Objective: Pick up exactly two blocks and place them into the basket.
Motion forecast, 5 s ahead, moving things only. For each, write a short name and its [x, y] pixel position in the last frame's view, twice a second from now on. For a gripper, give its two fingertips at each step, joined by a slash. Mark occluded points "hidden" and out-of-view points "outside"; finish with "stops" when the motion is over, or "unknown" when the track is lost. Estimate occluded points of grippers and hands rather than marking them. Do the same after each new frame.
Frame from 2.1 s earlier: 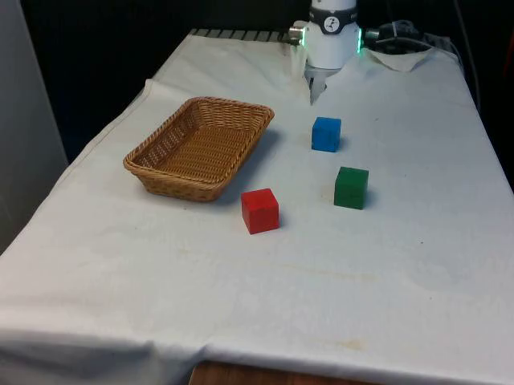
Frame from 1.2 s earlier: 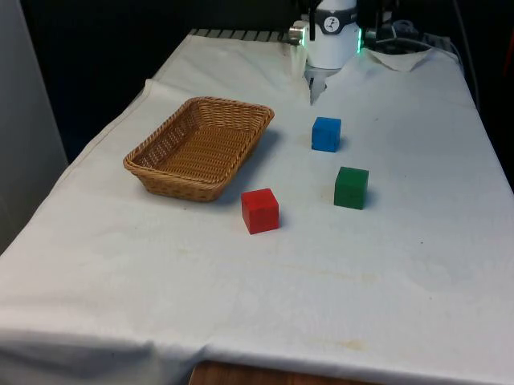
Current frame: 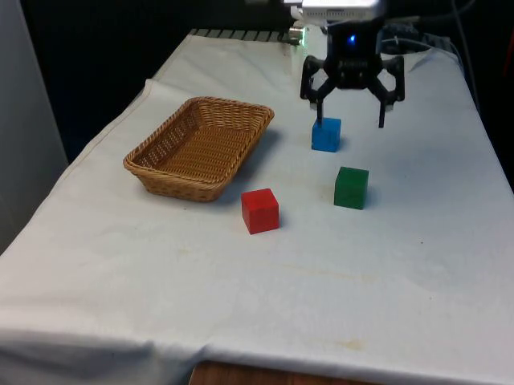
green cube: [351, 188] [351, 188] [351, 188] [351, 188] [351, 188] [355, 186] [357, 172] [346, 148] [332, 129] [301, 125] [268, 123]
black robot gripper: [320, 124]/[381, 127] [320, 154]/[379, 157] [323, 166]/[381, 170] [326, 179]/[383, 182] [328, 188]/[384, 191] [339, 190]/[373, 193] [341, 176]/[376, 178] [329, 154]/[365, 154] [314, 135]/[350, 134] [284, 132]/[319, 131] [252, 129]/[286, 129]

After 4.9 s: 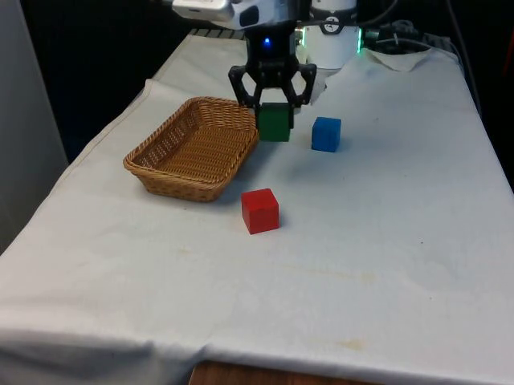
green cube: [274, 122] [246, 127] [219, 132] [203, 139] [198, 148] [194, 157] stops
black robot gripper: [258, 128]/[292, 128] [230, 133]/[264, 133] [203, 138]/[237, 138] [186, 143]/[220, 144] [182, 152]/[215, 154] [170, 145]/[222, 148] [174, 124]/[226, 127] [185, 104]/[237, 103] [209, 94]/[259, 91] [232, 92]/[281, 87] [252, 101]/[301, 95]

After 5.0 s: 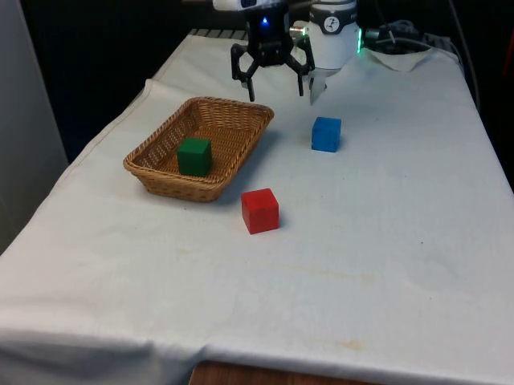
blue cube: [326, 135] [326, 135] [326, 135] [326, 135] [326, 135] [326, 135] [326, 135] [325, 135] [324, 135] [323, 134] [322, 111]
black robot gripper: [252, 101]/[301, 95] [270, 103]/[319, 98] [284, 104]/[334, 100] [289, 105]/[338, 102] [297, 106]/[346, 104] [301, 111]/[350, 111] [302, 120]/[349, 122] [304, 128]/[345, 132] [307, 136]/[338, 140] [308, 136]/[337, 140] [306, 115]/[337, 115]

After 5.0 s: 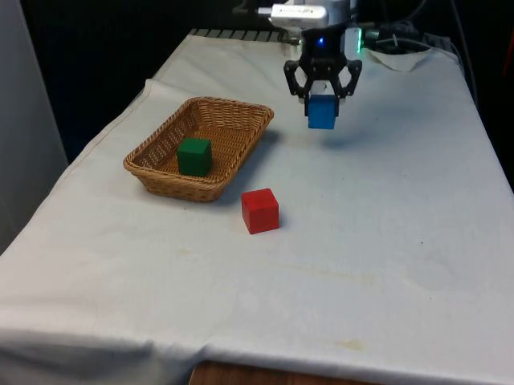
blue cube: [322, 111] [300, 107] [278, 102] [255, 98] [230, 104] [224, 119] [226, 128] stops
black robot gripper: [306, 115]/[337, 115] [284, 111]/[315, 111] [262, 106]/[293, 106] [240, 101]/[271, 101] [214, 107]/[245, 107] [207, 119]/[240, 123] [201, 119]/[244, 125] [199, 112]/[247, 118] [205, 93]/[254, 96] [229, 83]/[281, 84] [258, 80]/[311, 79]

